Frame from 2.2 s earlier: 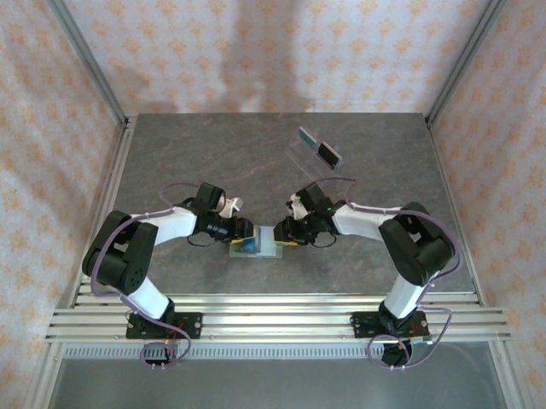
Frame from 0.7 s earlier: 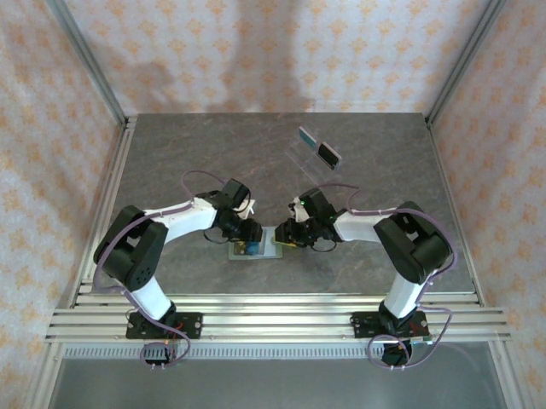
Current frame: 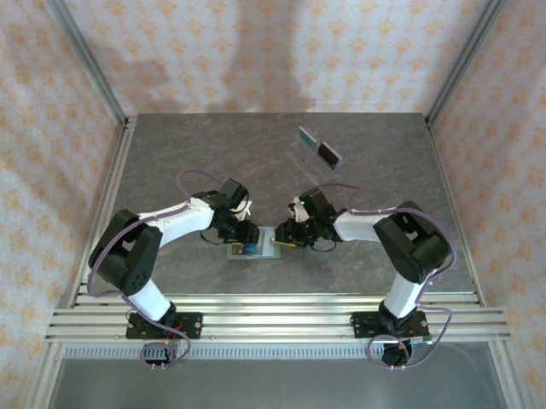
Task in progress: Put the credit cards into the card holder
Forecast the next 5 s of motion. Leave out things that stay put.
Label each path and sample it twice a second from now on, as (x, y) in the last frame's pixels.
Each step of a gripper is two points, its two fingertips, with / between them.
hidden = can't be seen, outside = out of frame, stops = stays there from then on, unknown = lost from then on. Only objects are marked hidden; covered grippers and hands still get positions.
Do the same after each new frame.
blue credit card: (251, 242) (263, 242) (270, 244) stops
robot's left gripper: (244, 241)/(256, 241) (255, 241)/(266, 241) (262, 246)/(272, 245) (252, 241)/(264, 239) (234, 247)/(246, 244) stops

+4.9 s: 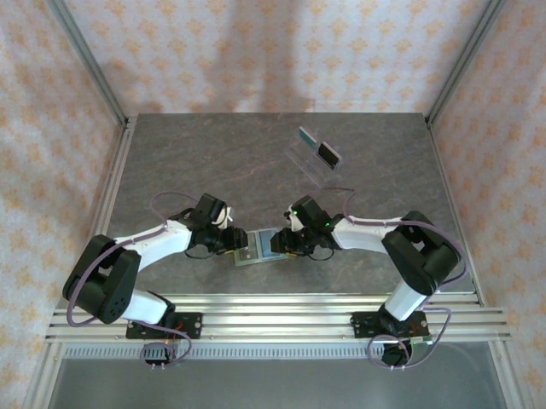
blue credit card: (269, 244) (266, 245) (264, 244) (264, 244) (264, 243) (259, 242) (253, 241) (248, 242) (244, 243) stops
robot's left gripper: (236, 247)/(247, 244) (237, 247)/(247, 244) (237, 247)/(247, 244) (237, 248)/(247, 245) (237, 248)/(247, 245) (232, 245)/(244, 240) (229, 244)/(242, 237) (234, 237)/(245, 230) (239, 236)/(247, 230) (239, 238)/(245, 234) (240, 237)/(241, 237)
robot's right gripper: (272, 249)/(283, 251) (273, 251)/(280, 251) (275, 250)/(277, 251) (271, 250)/(276, 251) (268, 247)/(271, 248) (260, 246)/(268, 247) (251, 241)/(258, 241) (245, 242)/(252, 242) (245, 242)/(251, 243) (255, 245)/(259, 246) (269, 241)/(278, 241)

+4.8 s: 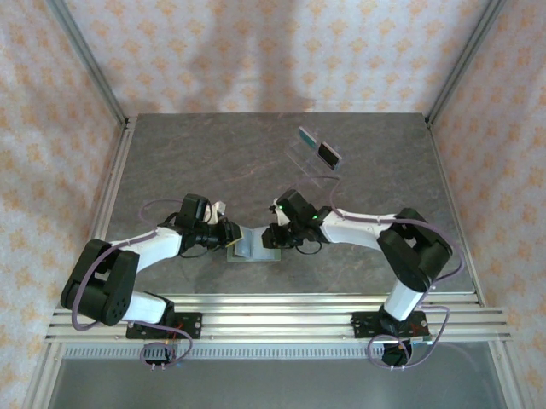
clear acrylic card stand: (313, 158) (313, 158) (313, 158) (313, 158) (313, 158) (312, 158) (311, 158) (305, 158) (299, 158) stops
stack of black cards: (328, 155) (328, 155) hidden (328, 155) (328, 155) (325, 156) (324, 157) (317, 158) (309, 160) stops
robot's left gripper: (240, 237)/(243, 235) (231, 241)/(240, 237) (215, 239)/(227, 235) (212, 239)/(224, 235) (211, 241)/(223, 237) (212, 242)/(225, 238) stops
robot's right gripper: (264, 244)/(269, 243) (267, 228)/(279, 227) (311, 158)/(324, 160) (335, 143)/(348, 146) (336, 148)/(346, 153) (320, 152)/(328, 157) (334, 143)/(347, 148) (314, 157)/(324, 163) (310, 143)/(327, 145) (295, 140)/(321, 138) (304, 142)/(331, 139)

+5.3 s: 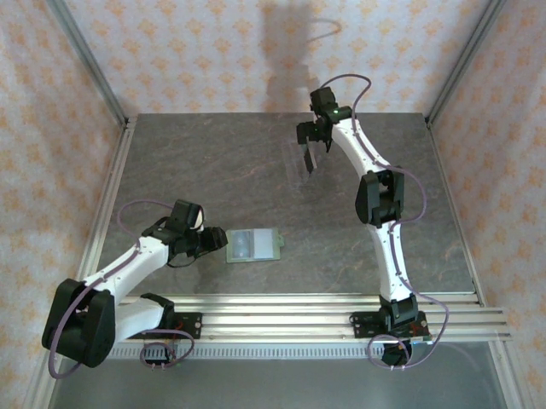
clear acrylic card stand: (300, 158) (301, 158) (301, 158) (302, 158) (305, 157) (306, 157) (307, 157) (308, 157) (311, 155) (315, 154) (318, 153)
stack of black cards: (310, 160) (310, 160) (311, 160) (311, 160) (314, 160) (316, 160) (317, 160) (317, 160) (318, 159) (321, 159) (323, 158)
robot's right gripper: (304, 138)/(331, 135) (304, 139)/(329, 135) (304, 144)/(327, 139) (306, 143)/(328, 136) (311, 143)/(331, 135) (313, 142)/(333, 135) (314, 142)/(333, 135) (316, 139)/(336, 131) (320, 137)/(331, 132) (323, 135)/(328, 133) (325, 134)/(325, 134)

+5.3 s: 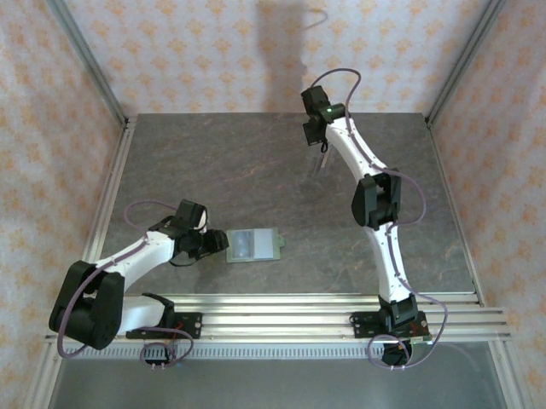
teal credit card: hidden hidden (299, 165) (287, 171) (271, 179) (255, 186) (255, 202) (259, 221) (262, 229) (264, 243) (260, 243)
robot's left gripper: (213, 250)/(226, 245) (217, 243)/(228, 238) (240, 209)/(245, 204) (259, 196)/(258, 192) (250, 185)/(248, 182) (249, 183)/(249, 183) (256, 203)/(256, 203) (260, 218)/(260, 218) (240, 218)/(248, 213) (222, 242)/(235, 237) (222, 248)/(233, 244)
robot's right gripper: (321, 134)/(321, 134) (306, 120)/(306, 120) (309, 162)/(309, 162) (284, 182)/(284, 182) (267, 185)/(267, 185) (260, 192)/(262, 195) (265, 205)/(272, 205) (267, 226)/(267, 226) (268, 233)/(268, 233) (266, 246)/(266, 246) (264, 246)/(264, 246)

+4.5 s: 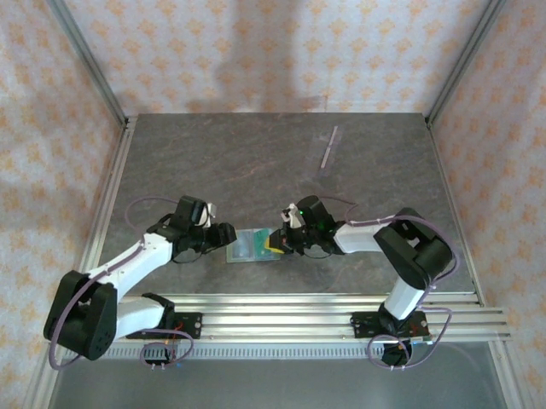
teal credit card: (264, 243) (260, 243) (258, 244) (256, 243) (254, 242) (253, 242) (254, 242) (253, 242) (251, 242) (252, 243) (246, 245)
robot's right gripper: (266, 246)/(266, 246) (264, 246)/(264, 246) (263, 248)/(263, 248) (259, 249)/(259, 249) (256, 246)/(256, 246) (254, 245)/(256, 245) (258, 246)/(259, 246) (256, 244)/(258, 245) (253, 246)/(255, 247) (253, 249)/(253, 249) (249, 250)/(251, 251)

